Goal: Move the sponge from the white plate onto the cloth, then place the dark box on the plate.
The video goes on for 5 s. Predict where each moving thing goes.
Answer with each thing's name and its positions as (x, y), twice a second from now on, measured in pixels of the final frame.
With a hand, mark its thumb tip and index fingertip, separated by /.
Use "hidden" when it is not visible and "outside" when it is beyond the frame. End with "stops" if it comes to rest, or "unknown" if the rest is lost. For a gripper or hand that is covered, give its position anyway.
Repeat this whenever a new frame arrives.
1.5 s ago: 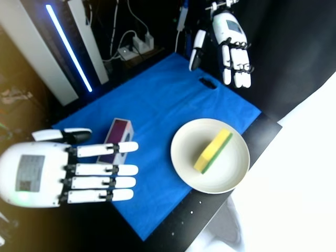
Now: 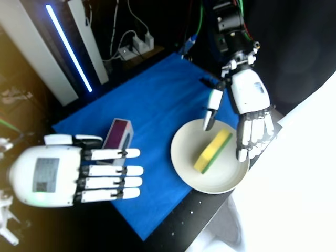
yellow and green sponge: (213, 151) (207, 143) (193, 111) (180, 81) (176, 84) stops
dark purple box: (116, 145) (116, 145) (116, 145) (116, 145) (116, 145) (116, 145) (116, 145) (114, 144) (112, 143) (123, 125) (166, 113)
left robot hand: (102, 141)/(139, 152) (104, 140)/(140, 152) (104, 137)/(141, 150) (105, 136)/(141, 148) (105, 138)/(141, 149) (98, 130)/(139, 140) (89, 119)/(137, 127) (93, 127)/(133, 132) (99, 140)/(129, 142) (107, 113)/(139, 116) (152, 104)/(184, 103)
right robot hand: (206, 130)/(242, 160) (208, 128)/(224, 149) (199, 96)/(206, 117) (186, 69)/(190, 87) (176, 73)/(186, 101) (172, 65)/(191, 86) (168, 53)/(197, 62) (168, 51)/(201, 56) (170, 52)/(205, 54) (168, 53)/(204, 58) (168, 52)/(205, 55)

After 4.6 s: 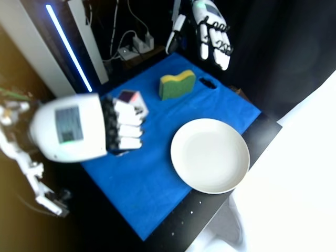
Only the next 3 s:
dark purple box: (125, 121) (176, 111) (202, 129) (207, 135) hidden (206, 144) (206, 144)
left robot hand: (109, 108)/(141, 110) (163, 102)/(195, 101) (192, 122)/(223, 122) (198, 122)/(240, 125) (174, 105)/(232, 114) (109, 76)/(166, 87) (67, 79)/(92, 96)
right robot hand: (168, 53)/(204, 59) (169, 52)/(205, 54) (165, 54)/(203, 54) (164, 56)/(203, 57) (163, 51)/(205, 51) (161, 40)/(209, 35) (169, 20)/(215, 11)

